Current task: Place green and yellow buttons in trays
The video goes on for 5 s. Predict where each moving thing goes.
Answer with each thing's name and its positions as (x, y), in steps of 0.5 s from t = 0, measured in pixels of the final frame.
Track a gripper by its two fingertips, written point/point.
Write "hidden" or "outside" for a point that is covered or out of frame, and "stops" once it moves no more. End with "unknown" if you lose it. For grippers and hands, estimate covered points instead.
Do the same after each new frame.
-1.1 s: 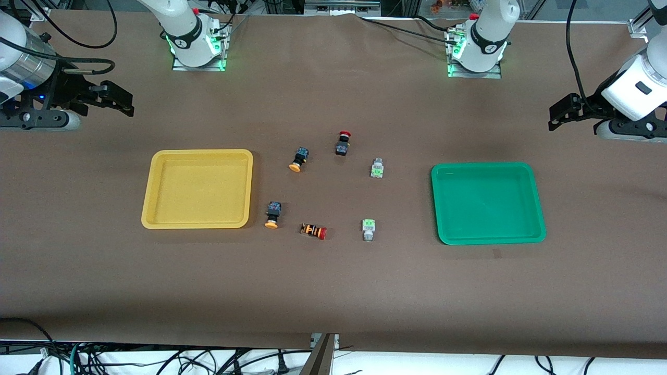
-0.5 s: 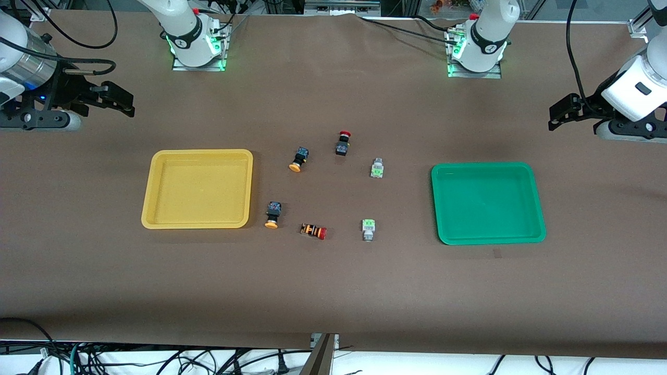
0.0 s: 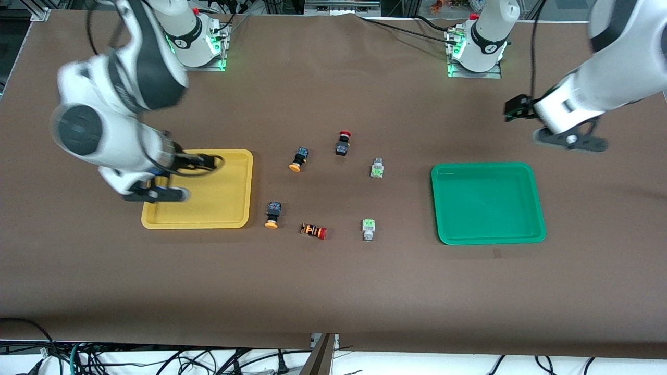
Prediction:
yellow button with black body: (299, 159) (299, 159) hidden (299, 159) (277, 168) (205, 181) (189, 180) hidden (191, 184) (191, 184) hidden
green and white button: (377, 168) (377, 168) (377, 168) hidden hidden hidden hidden hidden (472, 206) stops
robot's left gripper: (508, 118)/(546, 125) (419, 166)/(449, 171) (377, 173)/(404, 177) (369, 166)/(394, 172) (372, 168)/(388, 171) (411, 179)/(423, 182) (466, 198)/(481, 203) (407, 206)/(436, 216) (366, 229)/(392, 238) (359, 228)/(385, 238) (362, 227)/(374, 232)
robot's right gripper: (173, 166)/(208, 166) (258, 169)/(287, 175) (285, 155)/(311, 162) (292, 156)/(308, 160) (275, 160)/(287, 162) (192, 180)/(204, 180) (181, 180)/(196, 179) (219, 195)/(248, 195) (259, 209)/(287, 209) (263, 214)/(288, 214) (262, 214)/(275, 214)

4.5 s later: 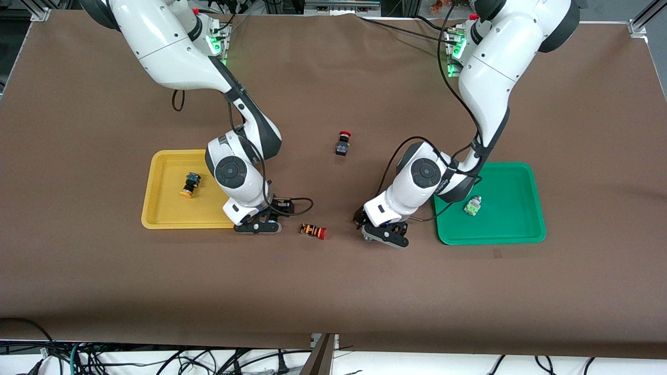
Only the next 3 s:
green and white button: (368, 229) hidden hidden hidden hidden (509, 206) (509, 206)
robot's left gripper: (359, 227)/(384, 238) (363, 228)/(374, 233) (431, 208)/(444, 212) (512, 207)/(523, 214) (506, 198)/(532, 215) (529, 163)/(569, 172) (560, 137)/(604, 142)
robot's right gripper: (264, 214)/(287, 214) (260, 213)/(272, 213) (213, 195)/(226, 194) (206, 185)/(226, 183) (145, 164)/(182, 162) (96, 117)/(139, 118) (86, 108)/(129, 107)

